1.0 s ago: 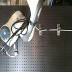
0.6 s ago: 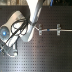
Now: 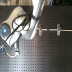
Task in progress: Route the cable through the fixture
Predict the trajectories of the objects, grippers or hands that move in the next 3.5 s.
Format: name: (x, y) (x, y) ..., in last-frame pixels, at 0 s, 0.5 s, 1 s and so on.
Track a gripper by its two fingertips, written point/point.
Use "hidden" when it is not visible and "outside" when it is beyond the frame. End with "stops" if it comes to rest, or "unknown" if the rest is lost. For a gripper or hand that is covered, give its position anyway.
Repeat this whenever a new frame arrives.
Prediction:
white cable: (31, 34) (32, 33) (32, 33) (32, 33) (32, 33) (31, 33) (31, 32) (31, 32)
robot's right gripper: (21, 34)/(21, 33) (23, 31)/(24, 31) (24, 32)/(24, 31) (24, 31)/(25, 31) (24, 31)/(25, 31) (23, 32)/(23, 32) (21, 30)/(21, 30) (23, 28)/(23, 29)

